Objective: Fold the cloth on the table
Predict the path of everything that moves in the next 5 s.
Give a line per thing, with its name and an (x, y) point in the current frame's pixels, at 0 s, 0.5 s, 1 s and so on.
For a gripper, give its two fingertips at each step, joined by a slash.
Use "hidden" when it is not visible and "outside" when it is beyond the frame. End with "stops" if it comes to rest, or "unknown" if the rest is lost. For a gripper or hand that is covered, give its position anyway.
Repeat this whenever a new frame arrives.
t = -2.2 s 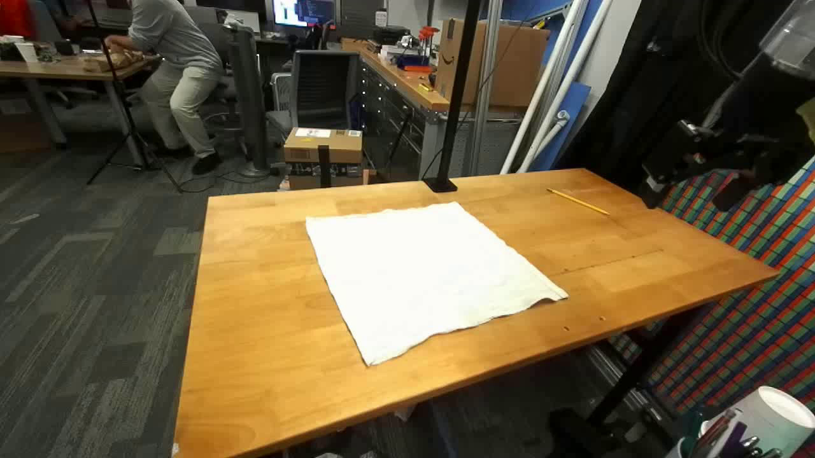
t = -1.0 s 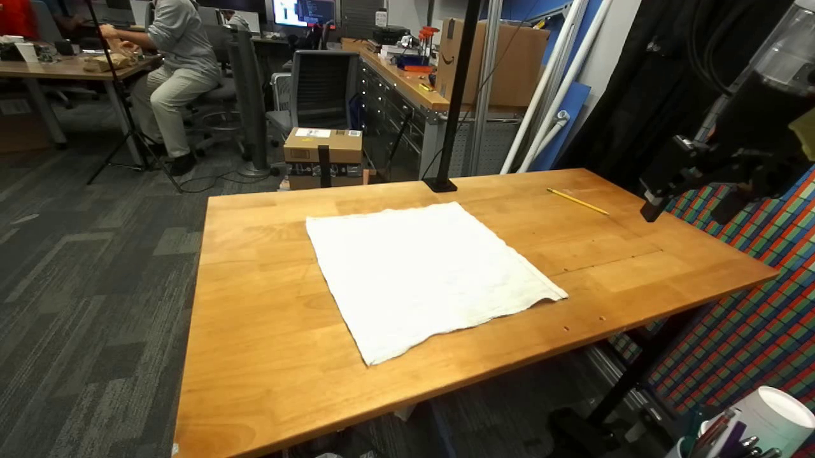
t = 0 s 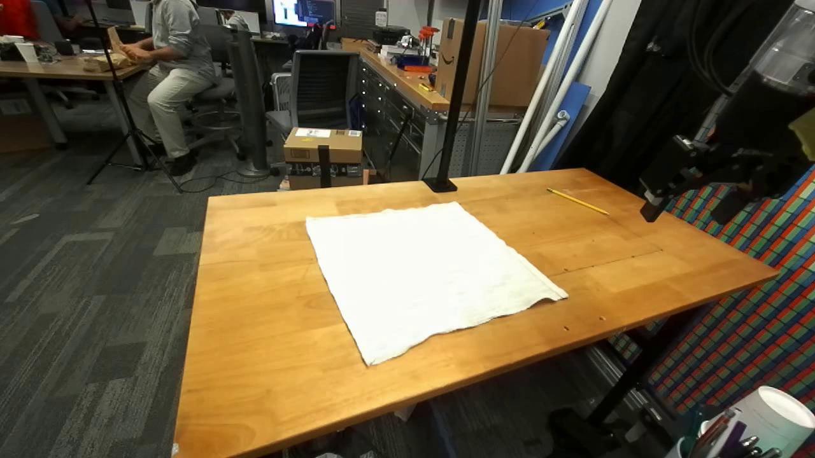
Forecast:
gripper: (716, 218)/(650, 217) (716, 217)/(650, 216) (697, 212)/(633, 212) (634, 203)/(581, 207) (583, 228)/(541, 236) (581, 262)/(545, 273) (566, 276)/(533, 290) (565, 285)/(532, 300) (564, 292)/(538, 300) (553, 296)/(548, 298) (538, 303)/(534, 305)

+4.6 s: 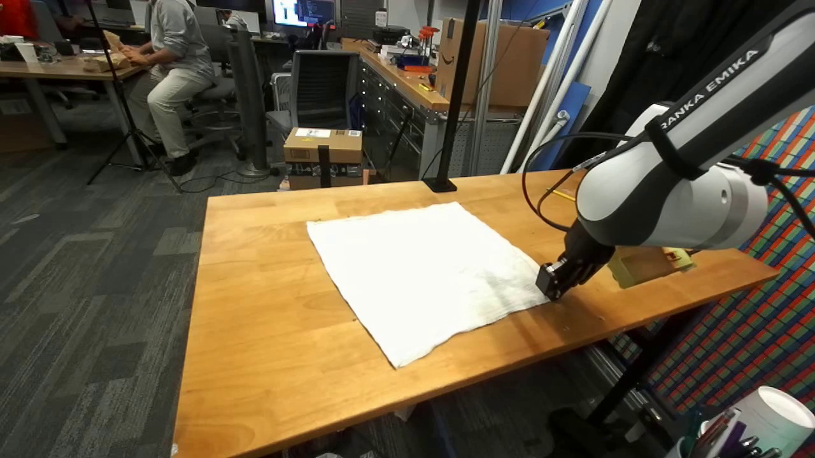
white cloth: (425, 271) (420, 272) (416, 273) (409, 274) (403, 275) (396, 274) (391, 272) (389, 266) (384, 266) (380, 266) (376, 264)
gripper: (552, 298)/(548, 299) (532, 301)/(527, 303) (501, 276)/(497, 279) (473, 255)/(469, 257) (439, 260)/(435, 263) (412, 259)/(408, 262) (395, 241)/(390, 243) (387, 215)/(382, 216) (361, 218)/(356, 220) (342, 232)/(337, 234) (335, 218)/(330, 220)

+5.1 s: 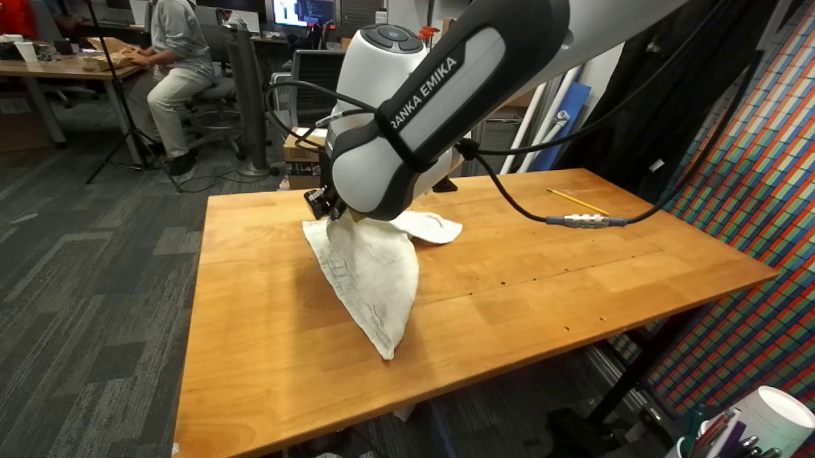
gripper: (334, 216)/(329, 218) (331, 220)/(326, 222) (318, 219)/(313, 221) (327, 222)/(312, 229) (348, 210)/(313, 225) (378, 205)/(344, 221) (405, 208)/(373, 223) (419, 206)/(387, 221) (428, 217)/(395, 233) (423, 223)/(391, 240) (421, 218)/(389, 234)

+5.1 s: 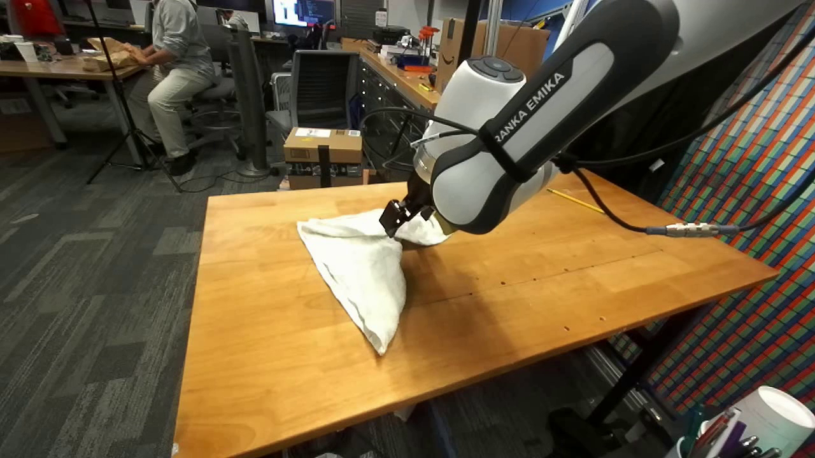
white cloth: (365, 260) (365, 260) (365, 260) (367, 257) (369, 255) (365, 251) (360, 247) (356, 243) (347, 244) (339, 246) (332, 248)
gripper: (421, 218)/(389, 234) (418, 223)/(387, 240) (413, 228)/(386, 242) (404, 236)/(395, 240) (390, 222)/(387, 224) (374, 197)/(372, 198) (370, 192)/(368, 193) (348, 187)/(345, 189) (318, 188)/(315, 191) (306, 203)/(303, 205) (299, 235)/(297, 238)

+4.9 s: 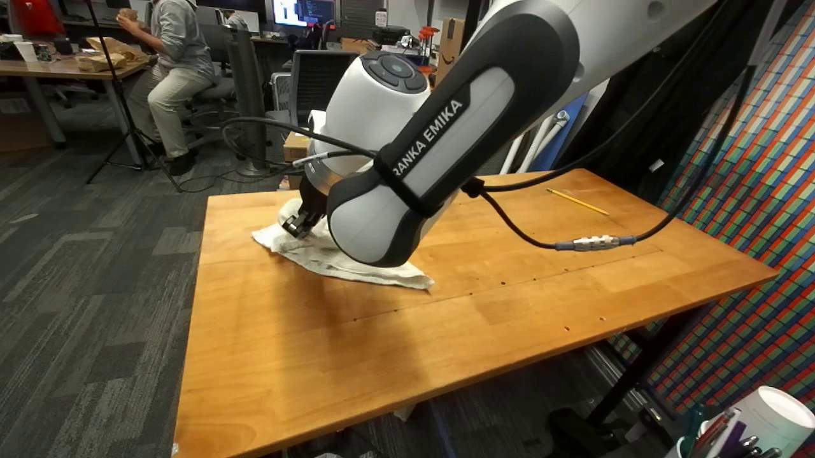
gripper: (302, 230)/(299, 233) (294, 251)/(282, 264) (349, 228)/(321, 254) (411, 211)/(382, 235) (441, 216)/(410, 240) (450, 237)/(416, 262) (446, 262)/(410, 290) (445, 271)/(408, 299) (441, 265)/(403, 291) (431, 268)/(393, 292) (435, 267)/(396, 289)

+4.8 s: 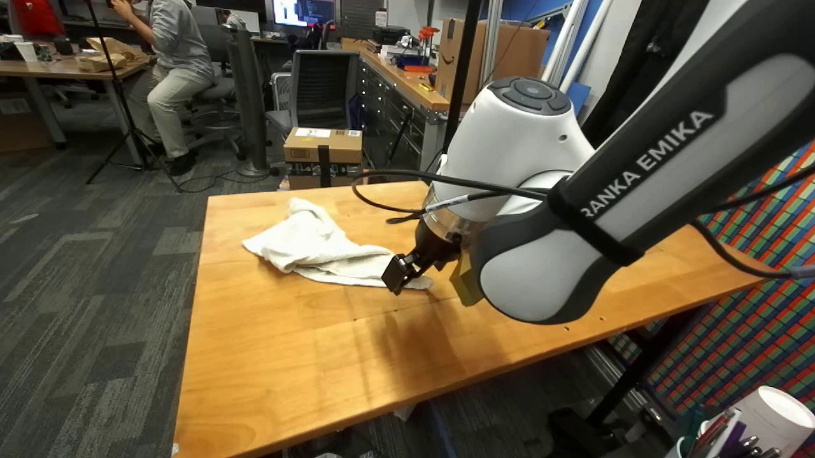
white cloth: (327, 251) (327, 251) (327, 251) (325, 249) (318, 246) (310, 244) (304, 241) (298, 239) (292, 240) (287, 242) (285, 243)
gripper: (433, 267)/(394, 290) (435, 271)/(397, 293) (425, 280)/(390, 302) (408, 281)/(393, 291) (385, 272)/(383, 273) (332, 236)/(329, 238) (303, 227)/(300, 229) (281, 218)/(278, 220) (254, 219)/(251, 221) (249, 226)/(244, 228) (291, 221)/(267, 239)

